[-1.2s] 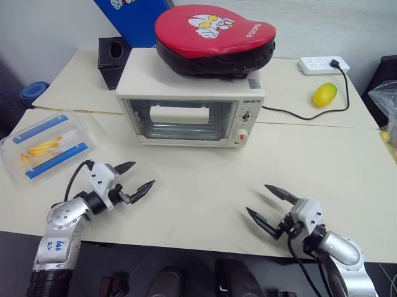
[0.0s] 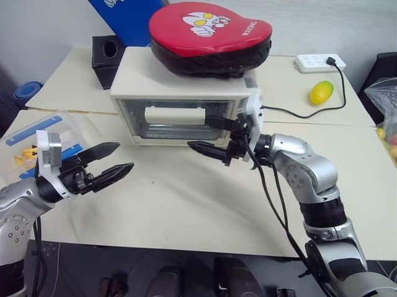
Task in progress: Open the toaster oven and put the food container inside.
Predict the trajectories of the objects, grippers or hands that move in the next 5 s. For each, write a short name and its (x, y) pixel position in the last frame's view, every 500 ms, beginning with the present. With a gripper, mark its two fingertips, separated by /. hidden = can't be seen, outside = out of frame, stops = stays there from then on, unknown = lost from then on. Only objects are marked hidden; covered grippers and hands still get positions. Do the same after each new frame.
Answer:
glass toaster oven door with white handle: (176, 121) (176, 145) (178, 161) (180, 170) (182, 170) (182, 171) (176, 171) (179, 171) stops
clear food container with blue clips and fries: (41, 148) (41, 148) (44, 148) (47, 147) (49, 146) (49, 146) (43, 150) (71, 160) (125, 162) (181, 156) (183, 155)
left gripper: (120, 144)/(134, 164) (118, 126)/(125, 136) (131, 145)/(134, 149) (96, 168)/(105, 168) (30, 177)/(49, 172) outside (19, 162)/(21, 165) (40, 166)/(41, 168) (89, 161)/(90, 163) (147, 142)/(148, 145) (146, 150)/(146, 154)
right gripper: (198, 119)/(187, 143) (198, 155)/(193, 187) (225, 172)/(218, 202) (242, 163)/(230, 192) (232, 140)/(217, 172) (226, 139)/(211, 172) (225, 138)/(211, 170) (230, 144)/(216, 175) (238, 149)/(224, 179) (250, 155)/(233, 182) (240, 175)/(229, 195)

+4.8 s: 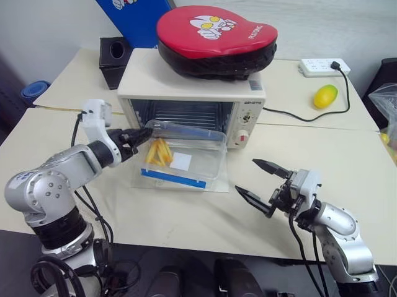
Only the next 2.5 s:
clear food container with blue clips and fries: (182, 155) (183, 155) (182, 132) (176, 119) stops
left gripper: (153, 129)/(152, 133) (136, 182)/(138, 184) (159, 156)/(161, 158) (163, 136)/(164, 139) (128, 159)/(131, 180) (115, 161)/(120, 189)
right gripper: (252, 160)/(234, 186) (223, 199)/(221, 209) (211, 158)/(210, 161) (201, 137)/(200, 140) (222, 170)/(221, 172) (221, 180)/(221, 183)

